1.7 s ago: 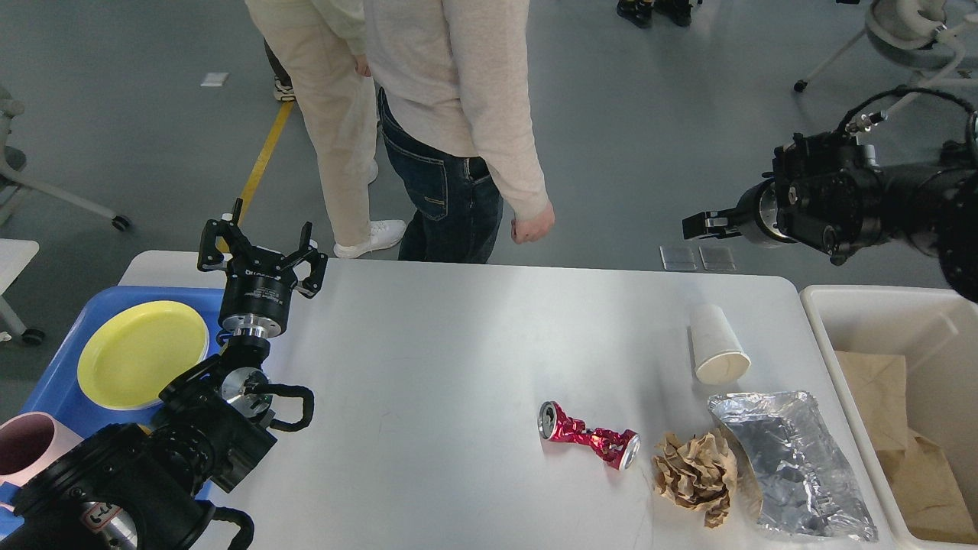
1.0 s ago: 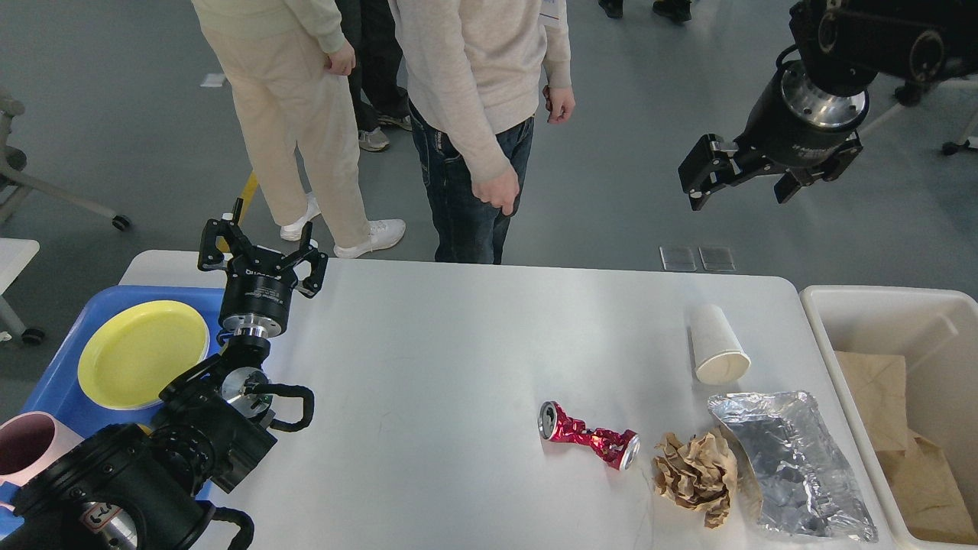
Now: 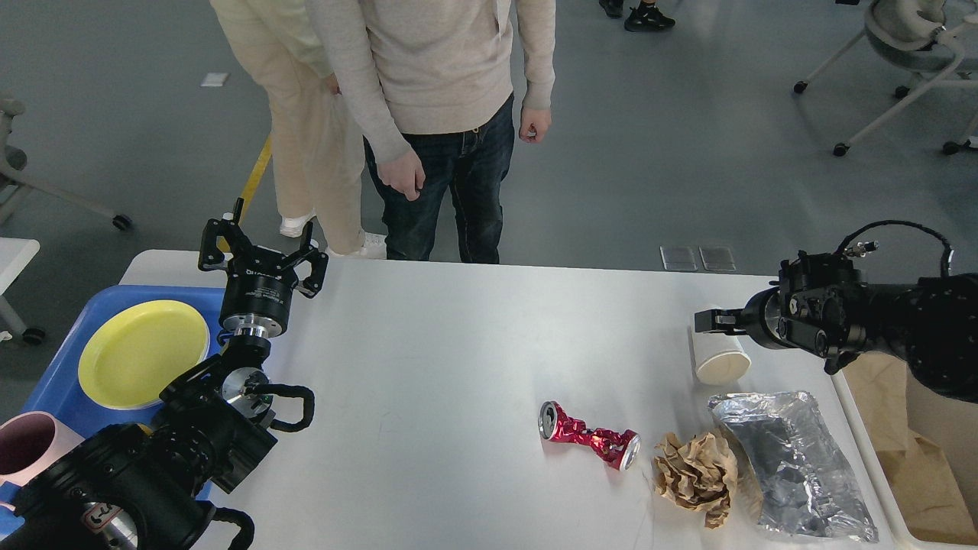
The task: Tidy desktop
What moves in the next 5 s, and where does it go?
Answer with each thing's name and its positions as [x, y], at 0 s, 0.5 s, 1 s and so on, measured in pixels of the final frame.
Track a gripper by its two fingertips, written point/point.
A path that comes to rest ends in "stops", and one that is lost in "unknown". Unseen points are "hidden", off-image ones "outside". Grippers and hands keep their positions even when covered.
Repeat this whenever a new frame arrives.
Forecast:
white paper cup: [717, 345] [717, 345] [715, 345] [729, 316] [771, 237] [825, 173] [861, 268] [896, 367] [883, 411] [870, 416] [870, 416]
robot's right gripper: [709, 324]/[769, 325] [702, 338]/[759, 340] [722, 353]/[722, 353] [722, 336]/[722, 336] [781, 239]/[781, 239] [842, 172]/[842, 172] [947, 331]/[947, 331] [903, 386]/[969, 419] [861, 382]/[923, 412] [713, 230]/[776, 233] [661, 246]/[737, 238]

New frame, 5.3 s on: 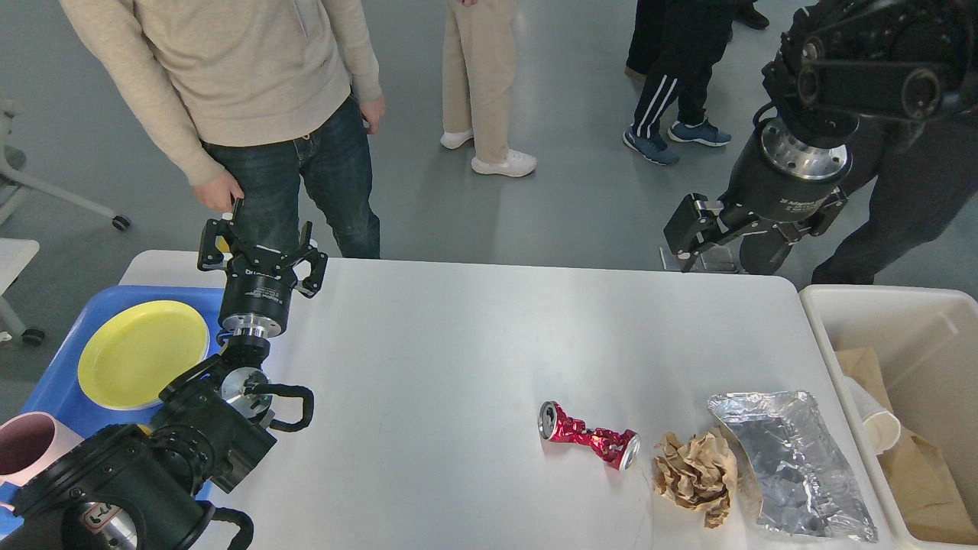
silver foil tray: [793, 463] [793, 463] [793, 463] [795, 462] [795, 453] [782, 415] [767, 359] [810, 230] [888, 162] [902, 278] [915, 393]
robot's right gripper: [685, 269]/[763, 258] [784, 383]/[859, 387] [815, 453]/[886, 458] [799, 446]/[851, 452] [824, 445]/[824, 445] [812, 406]/[812, 406] [809, 334]/[809, 334] [842, 181]/[842, 181] [940, 165]/[940, 165] outside outside

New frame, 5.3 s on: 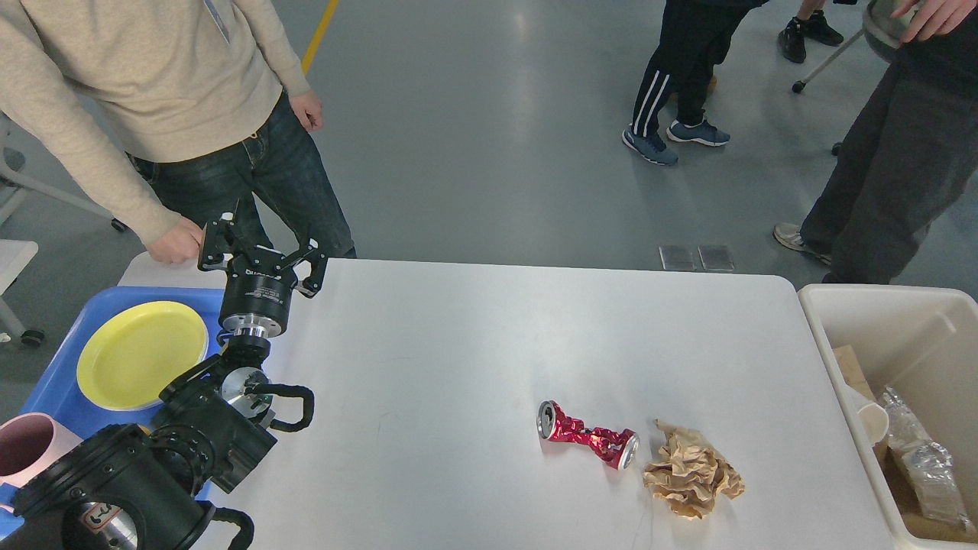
crumpled brown paper: [692, 472] [692, 472] [692, 472] [692, 472] [692, 472] [692, 472] [689, 464] [712, 403] [740, 319] [781, 228] [907, 256]
robot's right gripper: outside [766, 244]/[828, 255] [693, 308]/[759, 316] [705, 257]/[785, 260] [709, 368]/[782, 374] [680, 445]/[745, 454] [669, 461]/[714, 467] [701, 465]/[701, 465] [744, 361]/[744, 361] [799, 217]/[799, 217] [930, 239]/[930, 239]

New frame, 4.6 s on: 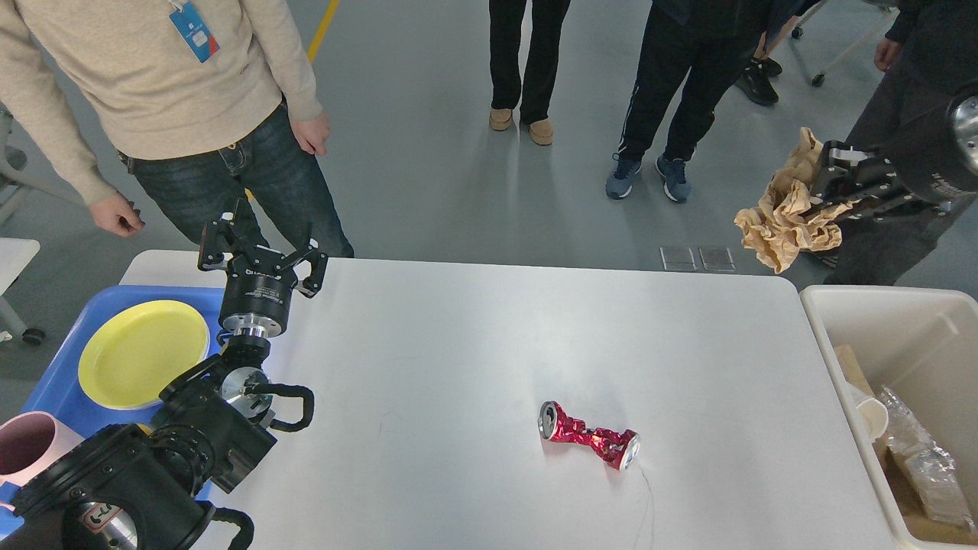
white paper cup: [865, 414] [865, 414] [865, 414] [861, 405] [853, 385] [853, 385] [853, 385] [853, 385] [853, 385] [853, 385] hidden
crumpled brown paper: [790, 209] [934, 267] [971, 365] [938, 440] [932, 452] [932, 452] [932, 452] [932, 452] [932, 452] hidden hidden
robot's right gripper: [806, 212]/[806, 212] [960, 261]/[960, 261] outside [975, 376]/outside [815, 276]/[882, 286] [664, 265]/[720, 235] [634, 320]/[689, 276] [580, 384]/[630, 343] [573, 439]/[613, 398] [572, 452]/[608, 414] [581, 440]/[598, 421]

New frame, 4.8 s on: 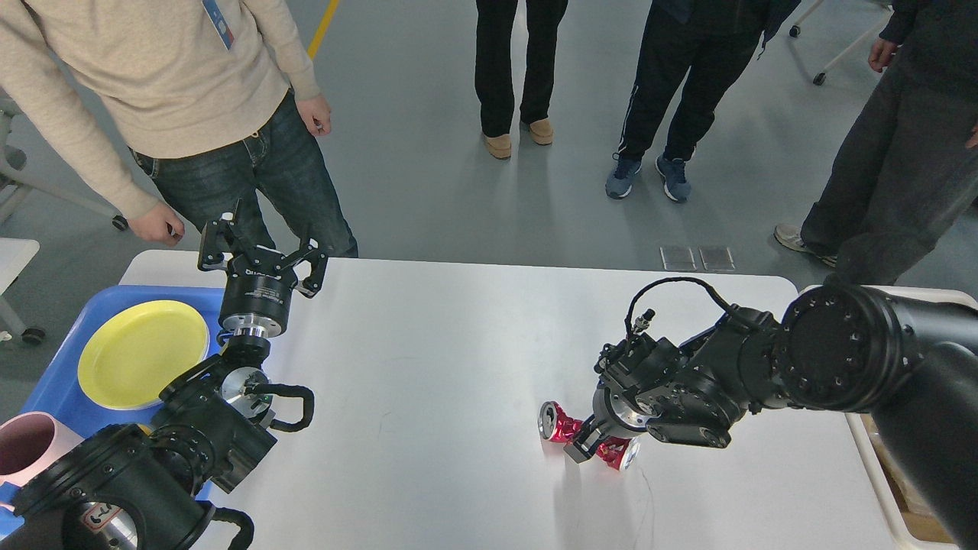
crushed red can: [588, 435] [592, 434] [594, 422] [667, 281] [805, 246] [941, 290] [965, 373] [906, 393] hidden hidden hidden
robot's right gripper: [578, 440]/[603, 412] [590, 434]/[590, 434] [587, 428]/[587, 428] [652, 281]/[652, 281] [753, 217]/[753, 217] [965, 299]/[971, 300] [925, 367]/outside [917, 364]/outside [911, 226]/[963, 266] [855, 128]/[843, 185] unknown

